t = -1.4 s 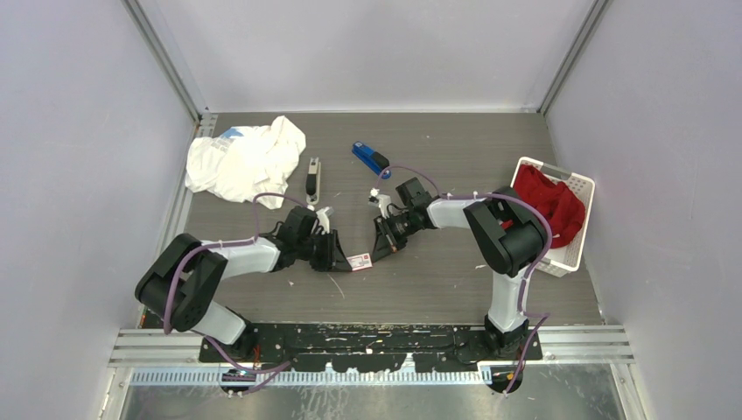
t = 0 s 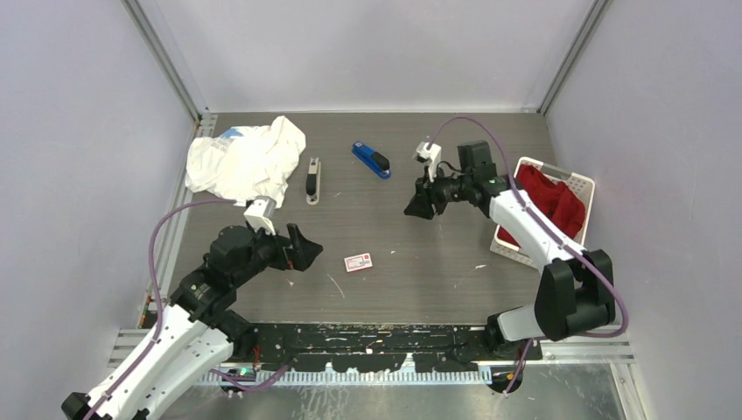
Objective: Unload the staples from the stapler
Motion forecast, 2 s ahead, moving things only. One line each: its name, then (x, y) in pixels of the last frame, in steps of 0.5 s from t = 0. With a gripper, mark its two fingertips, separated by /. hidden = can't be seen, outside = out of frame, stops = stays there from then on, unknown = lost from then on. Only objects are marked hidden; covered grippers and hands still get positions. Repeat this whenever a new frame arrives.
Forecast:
robot's left gripper: (293, 241)/(321, 245) (286, 219)/(314, 227) (273, 210)/(302, 221) (268, 211)/(297, 225) (263, 211)/(293, 226)
robot's right gripper: (404, 212)/(409, 202) (425, 159)/(452, 134) (429, 151)/(459, 130) (441, 143)/(475, 121) (442, 144)/(475, 123)

